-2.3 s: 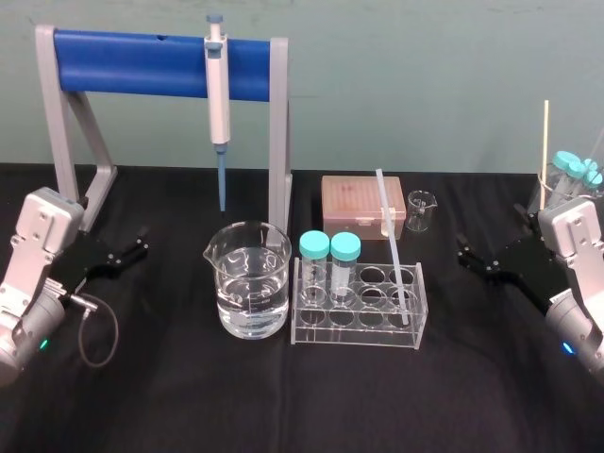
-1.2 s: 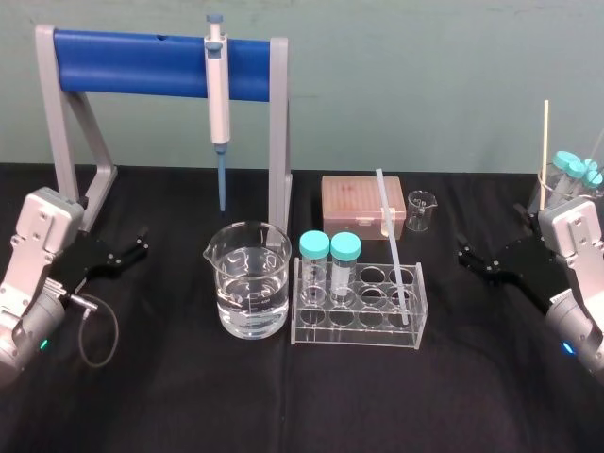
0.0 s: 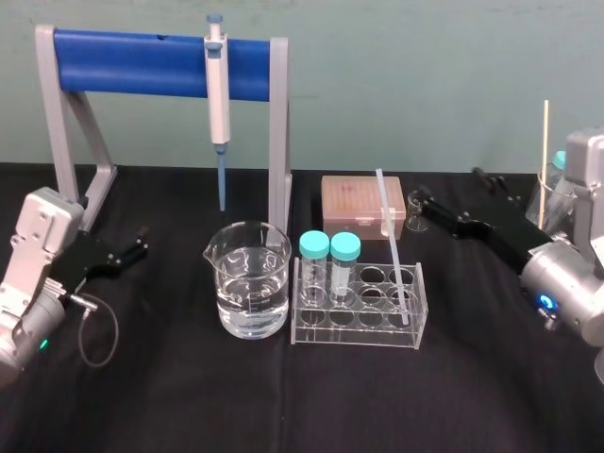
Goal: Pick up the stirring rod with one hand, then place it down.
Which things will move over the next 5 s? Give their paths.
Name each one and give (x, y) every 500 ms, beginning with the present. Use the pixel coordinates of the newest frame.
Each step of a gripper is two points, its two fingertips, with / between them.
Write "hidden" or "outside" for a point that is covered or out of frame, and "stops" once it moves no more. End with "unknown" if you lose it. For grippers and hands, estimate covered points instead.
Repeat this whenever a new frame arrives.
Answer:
translucent white stirring rod: (393, 247) (393, 247) (393, 247) (393, 247) (393, 247) (395, 247) (397, 247) (397, 238) (402, 218) (413, 190) (424, 161)
robot's right gripper: (414, 185)/(463, 171) (369, 197)/(416, 180) (358, 203)/(404, 186) (355, 203)/(402, 187) (359, 201)/(398, 188) (370, 198)/(388, 192) (379, 197)/(383, 195) (380, 188)/(385, 187) (378, 172)/(383, 170) (403, 105)/(408, 103) (417, 87)/(422, 84)

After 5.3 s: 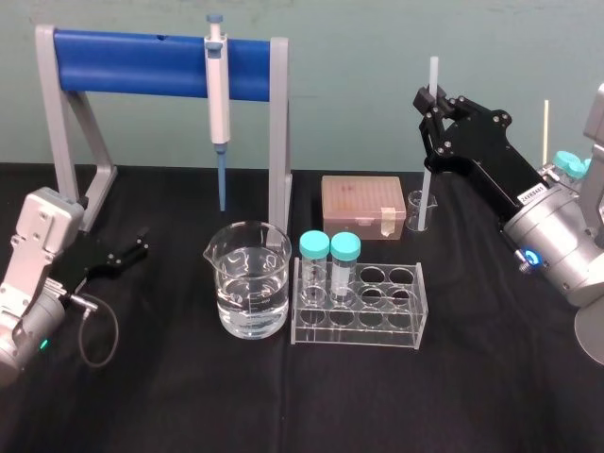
translucent white stirring rod: (430, 144) (428, 148) (426, 149) (426, 149) (423, 150) (422, 154) (420, 159) (417, 174) (413, 205) (407, 206) (404, 214)
robot's right gripper: (417, 90)/(422, 88) (413, 95)/(418, 92) (411, 96)/(416, 93) (411, 96)/(416, 93) (409, 96)/(415, 94) (406, 99)/(411, 96) (404, 103)/(409, 100) (405, 126)/(409, 123) (399, 156)/(403, 154) (394, 155)/(399, 153) (389, 168)/(393, 166)

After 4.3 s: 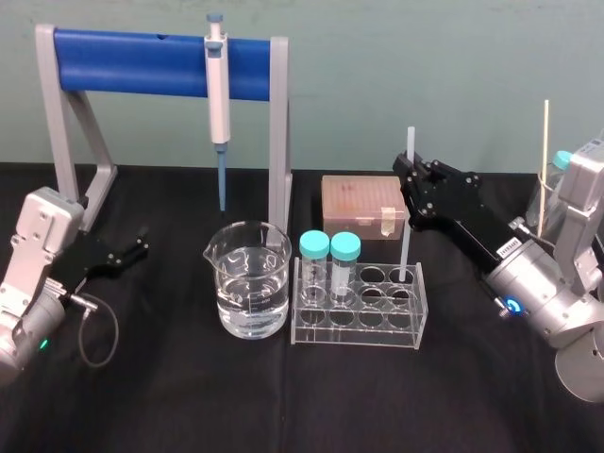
translucent white stirring rod: (409, 205) (405, 209) (402, 222) (400, 234) (398, 239) (390, 246) (385, 250) stops
robot's right gripper: (395, 156)/(400, 154) (392, 161)/(396, 159) (387, 176)/(392, 174) (384, 189)/(388, 187) (383, 196)/(387, 194) (374, 197)/(392, 187) (363, 202)/(402, 181) (379, 180)/(425, 160) (453, 184)/(506, 176) (454, 197)/(508, 189) (455, 195)/(509, 187)

